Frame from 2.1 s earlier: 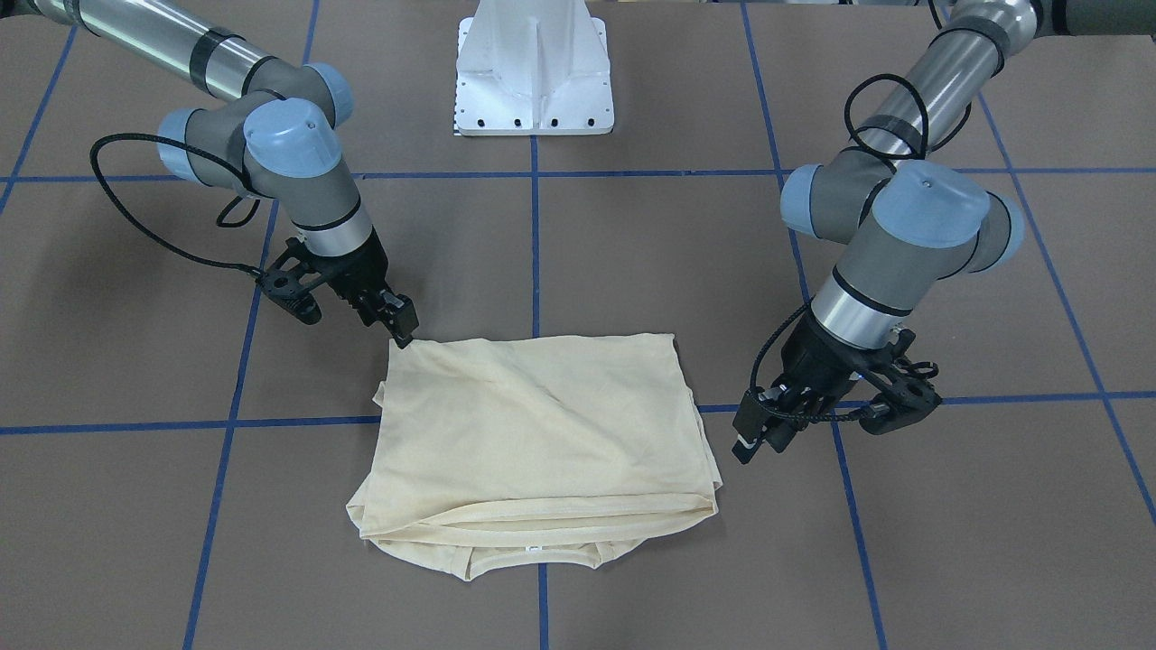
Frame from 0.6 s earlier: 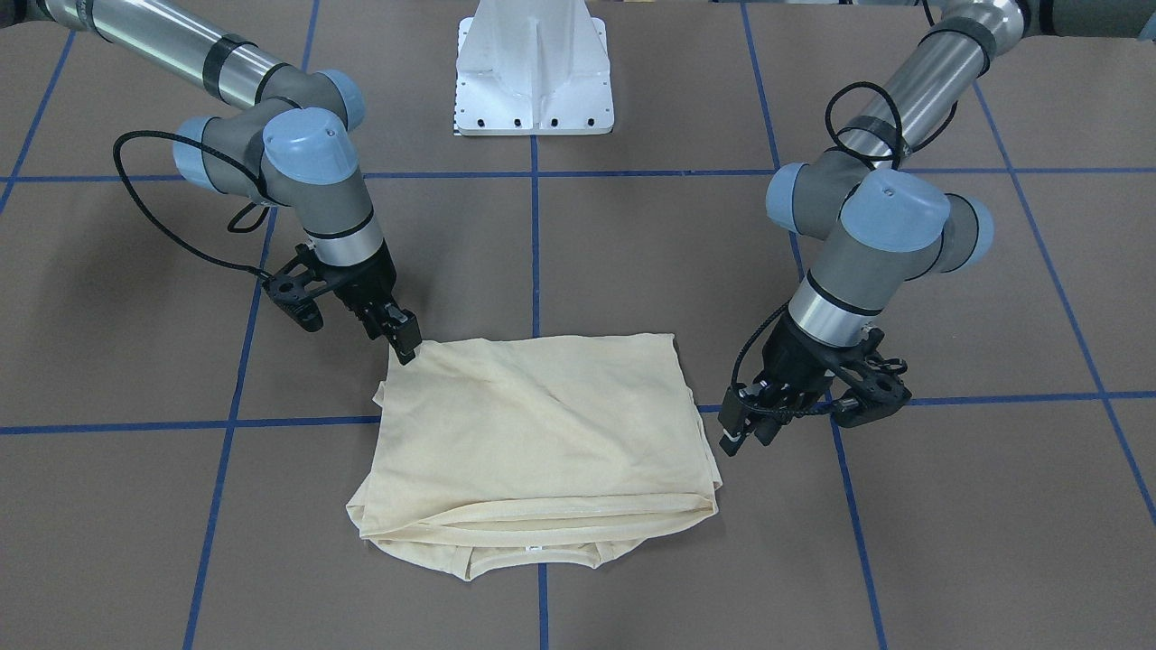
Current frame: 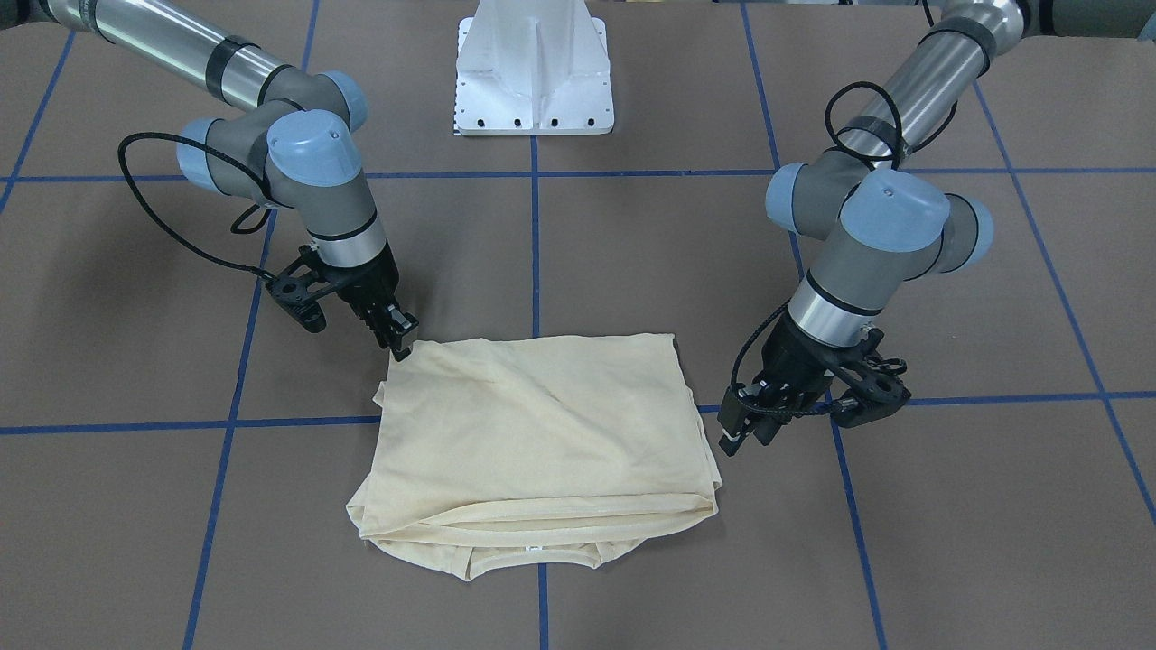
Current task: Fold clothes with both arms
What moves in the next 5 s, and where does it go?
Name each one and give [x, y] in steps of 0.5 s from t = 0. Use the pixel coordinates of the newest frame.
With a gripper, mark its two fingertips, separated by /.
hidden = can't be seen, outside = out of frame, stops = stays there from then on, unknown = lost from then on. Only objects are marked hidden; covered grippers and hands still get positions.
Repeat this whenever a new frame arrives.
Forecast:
cream folded shirt: [536, 450] [518, 413] [499, 376] [490, 348] [484, 322] [478, 296] [477, 289] [477, 289] [477, 289] [480, 292] [502, 317]
robot's left gripper: [758, 442]/[726, 451] [757, 442]/[724, 451] [749, 435]/[717, 443] [724, 392]/[691, 396] [687, 326]/[652, 331] [652, 285]/[616, 293] [640, 275]/[604, 282] [637, 278]/[604, 285] [639, 296]/[610, 304] [637, 308]/[624, 312] [651, 343]/[650, 343]
robot's right gripper: [403, 358]/[390, 347] [400, 343]/[400, 343] [397, 239]/[397, 239] [427, 106]/[425, 105] [439, 104]/[411, 88] [429, 156]/[384, 128] [392, 219]/[343, 188] [390, 246]/[341, 216] [389, 252]/[340, 221] stops

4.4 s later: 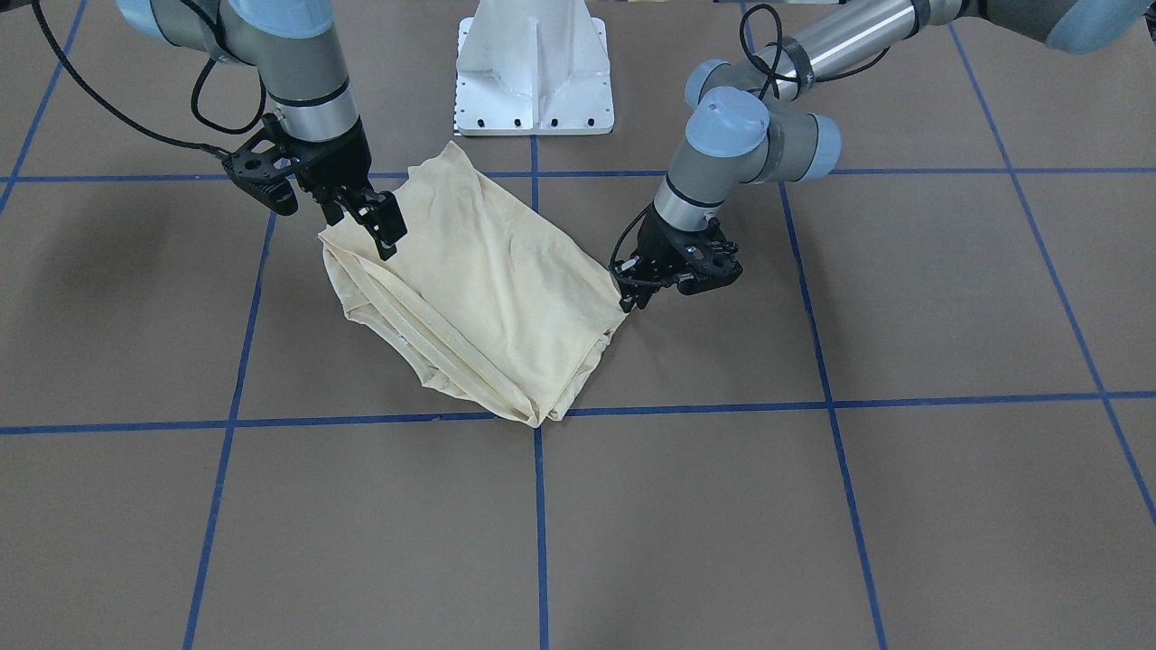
cream folded shirt: [477, 289] [499, 314] [522, 339] [544, 363] stops
robot's left gripper: [638, 306]/[621, 310] [648, 336]/[646, 336] [661, 419]/[660, 419] [654, 490]/[653, 491] [706, 497]/[669, 505] [748, 455]/[710, 461] [750, 453]/[713, 458] [752, 452]/[713, 458] [753, 453]/[714, 459] [754, 452]/[715, 459] [747, 417]/[711, 422]
robot's right gripper: [388, 257]/[339, 225] [387, 259]/[339, 227] [386, 260]/[338, 228] [387, 261]/[339, 228] [413, 254]/[365, 223] [491, 250]/[451, 223] [502, 244]/[466, 218] [501, 248]/[467, 223] [498, 248]/[475, 230] [489, 239]/[488, 239] [470, 226]/[470, 226]

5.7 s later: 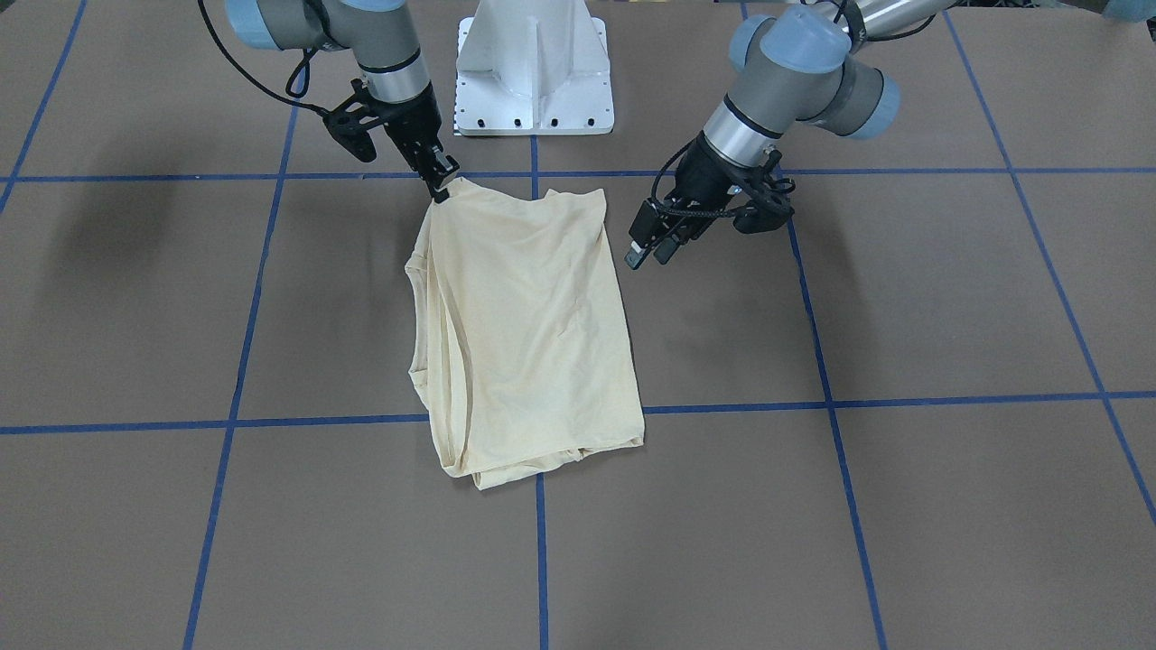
cream folded shirt: [524, 330] [520, 327] [518, 325] [518, 325] [518, 325] [518, 324] [518, 323] [516, 311] [514, 297] [515, 300] [521, 326]
robot's left gripper: [657, 262]/[630, 267] [636, 228]/[617, 238] [618, 212]/[601, 223] [606, 192]/[589, 203] [599, 184]/[584, 194] [592, 187]/[588, 190] [587, 181]/[587, 181] [592, 127]/[592, 127] [599, 134]/[599, 134] [630, 279]/[630, 279] [651, 360]/[651, 360]
robot's right gripper: [442, 201]/[441, 201] [435, 196]/[434, 195] [434, 195]/[433, 195] [435, 194]/[434, 194] [435, 194]/[434, 193] [435, 194]/[434, 193] [435, 191]/[434, 190] [424, 159]/[423, 159] [426, 171]/[425, 170] [437, 294]/[436, 294] [453, 389]/[452, 388]

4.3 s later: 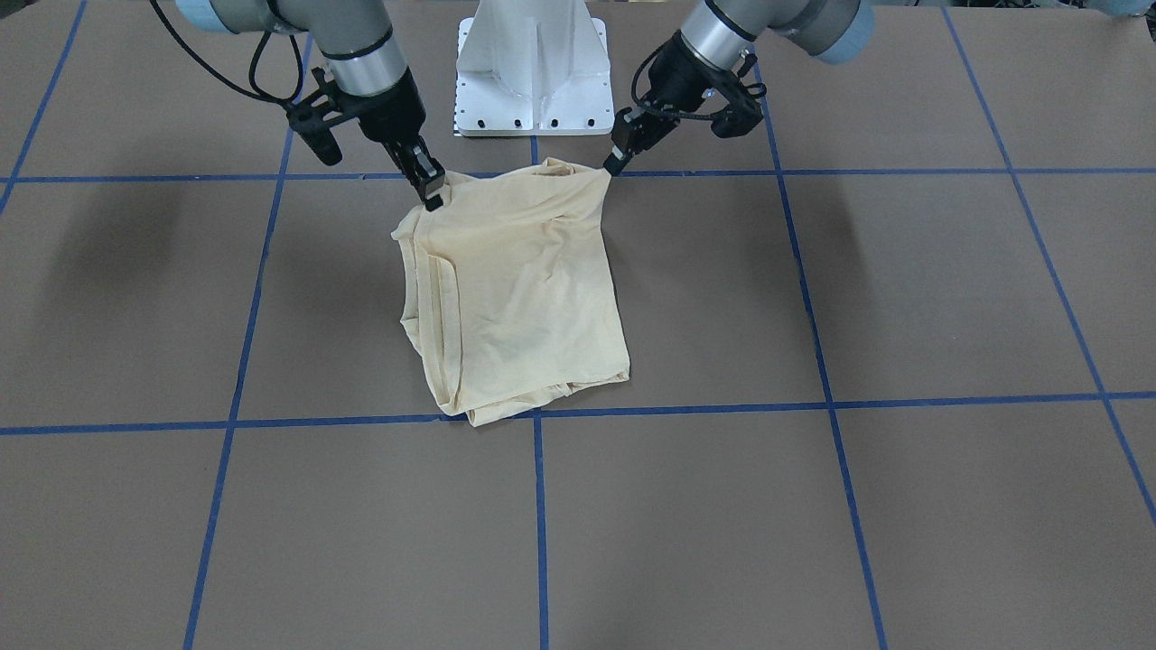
cream folded shirt: [513, 289] [519, 316] [525, 342] [527, 356] stops
robot's left gripper: [617, 222]/[617, 222] [647, 336]/[647, 336] [658, 388]/[657, 388] [690, 417]/[660, 430] [751, 424]/[716, 428] [960, 423]/[914, 411] outside outside outside outside outside
robot's right gripper: [438, 251]/[437, 250] [446, 355]/[445, 353] [459, 430]/[458, 429] [450, 485]/[421, 455] [343, 529]/[295, 483] [88, 537]/[21, 514] outside outside outside outside outside

